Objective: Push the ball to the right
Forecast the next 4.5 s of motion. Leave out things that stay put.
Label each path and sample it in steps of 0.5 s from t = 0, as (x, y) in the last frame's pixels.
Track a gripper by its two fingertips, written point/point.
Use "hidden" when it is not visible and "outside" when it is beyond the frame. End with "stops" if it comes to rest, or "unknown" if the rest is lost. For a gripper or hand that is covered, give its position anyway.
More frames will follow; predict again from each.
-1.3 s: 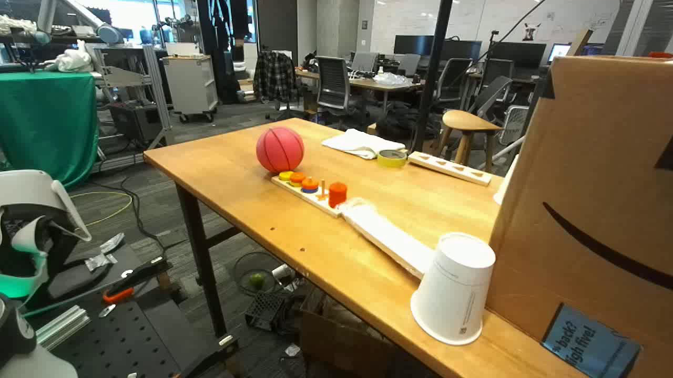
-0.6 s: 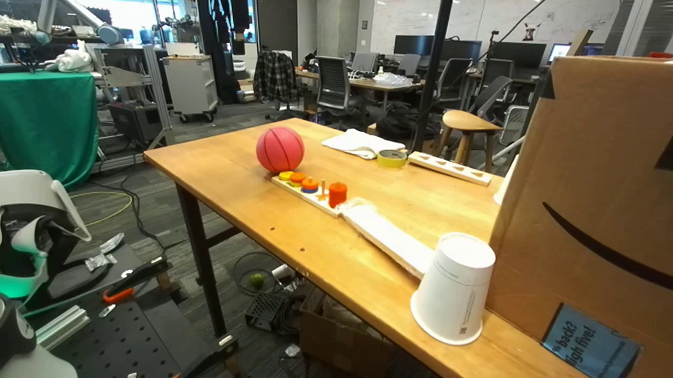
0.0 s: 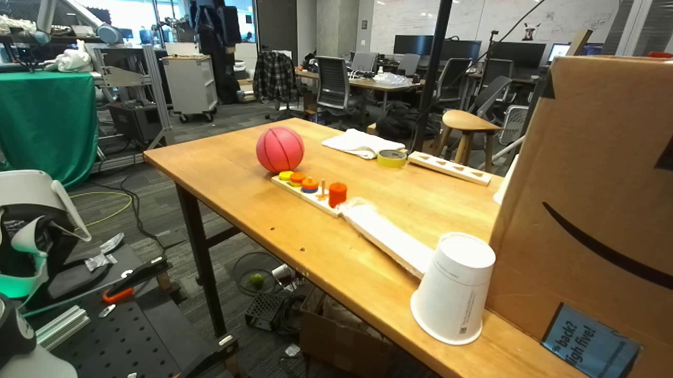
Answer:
pink basketball: (280, 150) (280, 150) (280, 150) (280, 150) (303, 155) (341, 162) (371, 174) (414, 197) (446, 216) (434, 210)
wooden peg toy with colored rings: (311, 192) (311, 192) (311, 192) (311, 192) (319, 197) stops
long pale wooden plank: (391, 238) (391, 238) (391, 238) (391, 238) (404, 247) (411, 252) stops
white paper cup: (453, 289) (453, 289) (453, 289) (453, 289) (481, 307) (497, 318) stops
gripper: (230, 65)/(209, 55) (221, 92)/(194, 82) (227, 117)/(199, 106) (237, 135)/(211, 124) (275, 144)/(247, 137) (361, 105)/(327, 110) (348, 92)/(314, 97) (281, 131)/(250, 128) (296, 145)/(265, 141) (320, 154)/(291, 148)

